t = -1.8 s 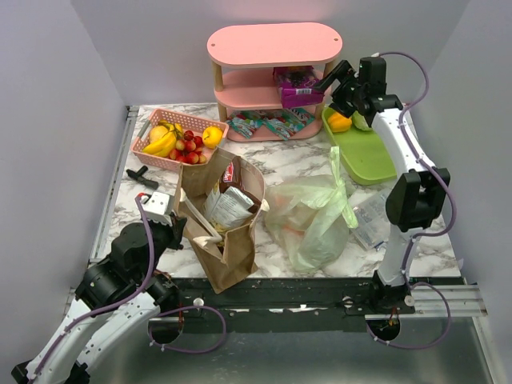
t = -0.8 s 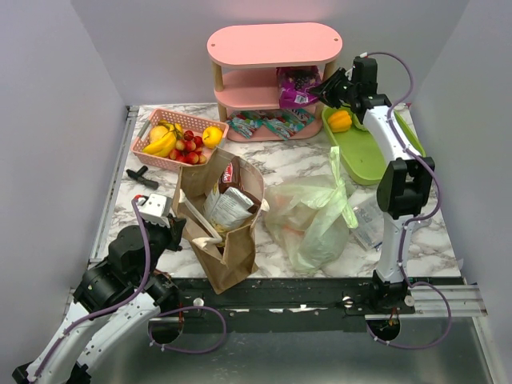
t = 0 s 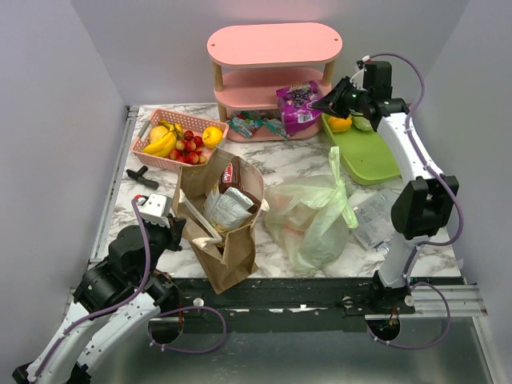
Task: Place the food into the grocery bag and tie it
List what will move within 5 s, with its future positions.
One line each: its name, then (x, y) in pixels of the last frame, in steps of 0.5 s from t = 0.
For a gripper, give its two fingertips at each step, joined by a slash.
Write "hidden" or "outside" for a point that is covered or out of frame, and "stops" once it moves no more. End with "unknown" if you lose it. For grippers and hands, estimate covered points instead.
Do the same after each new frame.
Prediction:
purple snack pouch: (299, 107) (302, 123) (262, 150) (232, 180) (220, 196) (219, 203) (217, 222) (216, 233) stops
robot's right gripper: (314, 106)/(314, 107) (313, 114)/(313, 114) (275, 139)/(275, 139) (240, 169)/(240, 169) (222, 186)/(223, 186) (224, 198)/(224, 198) (225, 233)/(226, 233) (218, 232)/(225, 225) (198, 217)/(212, 205) (181, 216)/(193, 206) (171, 209)/(181, 203)

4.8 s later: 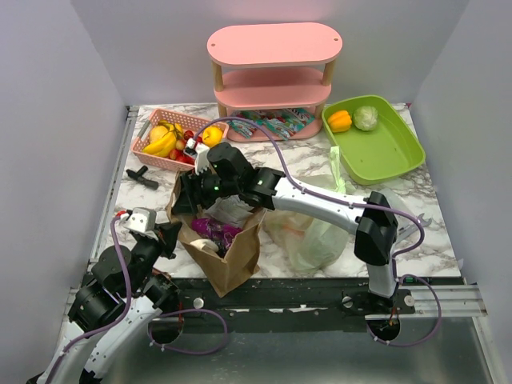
robot's left gripper: (180, 221)/(180, 222) (179, 221)/(180, 221) (178, 222)/(178, 222) (178, 221)/(179, 222) (178, 221)/(179, 221) (178, 221)/(179, 221) (178, 221)/(178, 221) (178, 221)/(178, 221) (178, 221)/(178, 221) (176, 220)/(179, 221) (178, 198)/(193, 208)
robot's right gripper: (173, 212)/(183, 204) (169, 209)/(178, 204) (168, 209)/(170, 208) (175, 197)/(175, 197) (181, 182)/(181, 182) (173, 203)/(193, 182) (196, 201)/(219, 178) (188, 207)/(207, 184) (188, 193)/(194, 187) (191, 174)/(193, 171) (184, 164)/(187, 161)

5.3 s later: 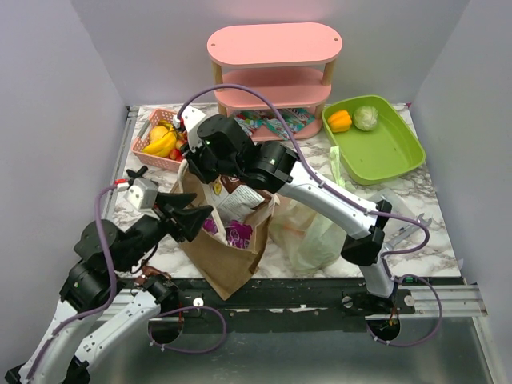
purple snack pouch: (227, 237) (224, 238) (222, 240) (222, 242) (224, 242) (224, 242) (218, 243) (214, 244) stops
brown paper grocery bag: (223, 224) (222, 225) (220, 226) (219, 226) (219, 226) (220, 226) (215, 226) (212, 226) stops
brown and white chip bag: (235, 199) (235, 201) (233, 202) (231, 202) (231, 202) (231, 201) (224, 199) (219, 198) stops
robot's left gripper: (198, 194)/(212, 205) (203, 185)/(222, 191) (205, 187)/(223, 189) (210, 193)/(221, 193) (217, 197)/(220, 197) (219, 198)/(220, 198) (194, 207)/(195, 208) (156, 229)/(158, 229) (134, 250)/(139, 248) (120, 263)/(127, 256) (99, 267)/(106, 260)
robot's right gripper: (189, 169)/(192, 166) (194, 173)/(197, 170) (196, 174)/(199, 171) (197, 177)/(200, 175) (196, 179)/(199, 177) (192, 179)/(217, 164) (203, 167)/(233, 152) (209, 172)/(239, 158) (208, 182)/(237, 168) (215, 189)/(243, 176) (223, 180)/(250, 169)

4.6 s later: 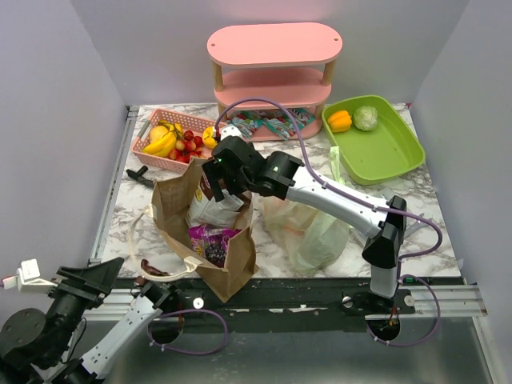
purple snack pouch: (214, 244) (214, 244) (214, 244) (214, 244) (216, 241) (219, 232) (223, 221) (228, 224) stops
brown paper grocery bag: (210, 226) (210, 226) (210, 226) (210, 226) (212, 222) (217, 214) (225, 208) (220, 208) stops
brown and white chip bag: (218, 198) (218, 197) (218, 197) (218, 197) (218, 193) (221, 187) (225, 180) (234, 180) stops
robot's left gripper: (112, 265)/(120, 258) (103, 263)/(112, 256) (141, 236)/(156, 230) (170, 230)/(180, 226) (181, 231)/(181, 230) (192, 194)/(193, 194) (189, 184)/(189, 184) (184, 187)/(202, 191) (174, 201)/(193, 204) (172, 212)/(191, 214) (175, 213)/(193, 217)
robot's right gripper: (216, 188)/(244, 175) (226, 177)/(252, 167) (237, 181)/(253, 175) (241, 184)/(249, 181) (243, 184)/(243, 184) (252, 170)/(252, 170) (260, 171)/(260, 171) (252, 174)/(263, 173) (262, 155)/(295, 153) (323, 163)/(357, 166) (332, 184)/(361, 187)

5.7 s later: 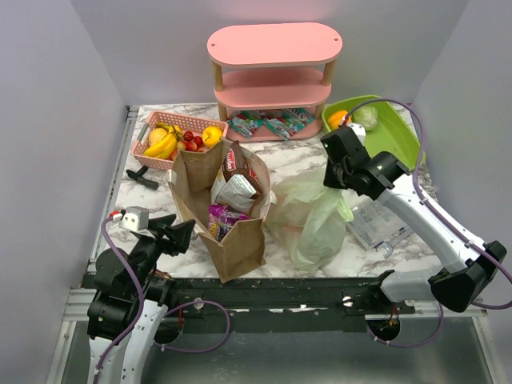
light green plastic bag of food: (309, 216) (303, 172) (298, 130) (273, 124) (244, 149) (238, 165) (229, 182) (228, 190) (229, 194) stops
robot's right gripper: (330, 178)/(330, 178) (325, 136)/(325, 136) (314, 85)/(314, 85) (284, 56)/(284, 56) (229, 99)/(229, 99) (209, 121)/(209, 121) (182, 159)/(182, 159) (188, 169)/(189, 169) (219, 178)/(219, 178) (193, 165)/(216, 154) (211, 156)/(241, 143)

